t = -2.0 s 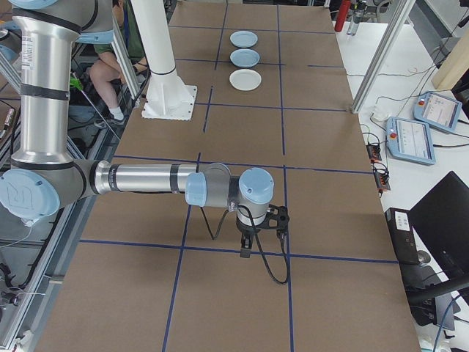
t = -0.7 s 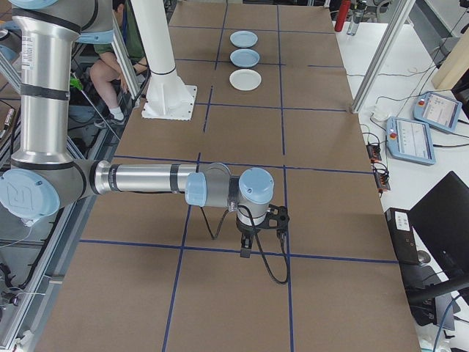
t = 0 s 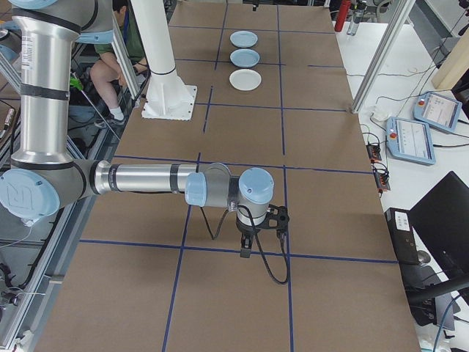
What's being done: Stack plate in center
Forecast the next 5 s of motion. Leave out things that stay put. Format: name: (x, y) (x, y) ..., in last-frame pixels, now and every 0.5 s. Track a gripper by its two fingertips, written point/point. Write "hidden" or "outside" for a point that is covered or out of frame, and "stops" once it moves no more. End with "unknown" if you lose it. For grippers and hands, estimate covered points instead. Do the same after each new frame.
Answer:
light blue plate: (244, 39) (244, 39) (244, 39) (244, 39) (245, 38) (246, 36) (248, 38) (250, 43) (252, 48) (249, 50) (247, 52)
left gripper: (254, 11)/(254, 9) (251, 22)/(251, 19) (247, 32)/(248, 29) (244, 35)/(244, 32) (245, 33)/(245, 31) (247, 30)/(247, 28) (248, 32)/(248, 30) (249, 37)/(249, 35) (249, 41)/(249, 40) (247, 43)/(247, 42) (245, 45)/(245, 43)

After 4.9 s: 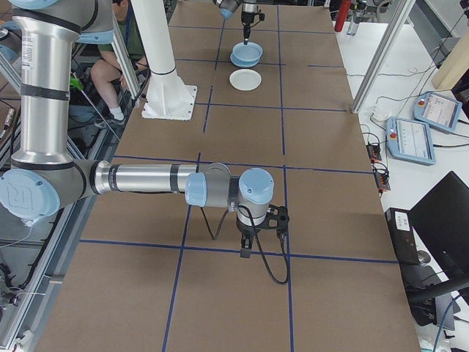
left gripper: (245, 45)/(245, 43) (244, 46)/(245, 44) (243, 47)/(244, 44) (243, 53)/(242, 50) (242, 60)/(241, 57) (241, 67)/(239, 64) (240, 69)/(237, 66) (238, 70)/(236, 68) (237, 72)/(234, 70) stops

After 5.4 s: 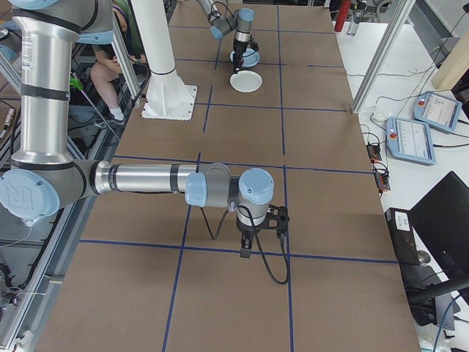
cream white plate: (246, 81) (244, 81) (243, 80) (243, 70) (244, 60) stops
left gripper: (236, 74)/(234, 73) (237, 73)/(235, 71) (238, 71)/(236, 69) (239, 61)/(238, 60) (241, 51)/(241, 50) (242, 45)/(242, 44) (242, 45)/(242, 43) (244, 42)/(244, 39) (250, 29)/(250, 26) (257, 15)/(257, 12) outside

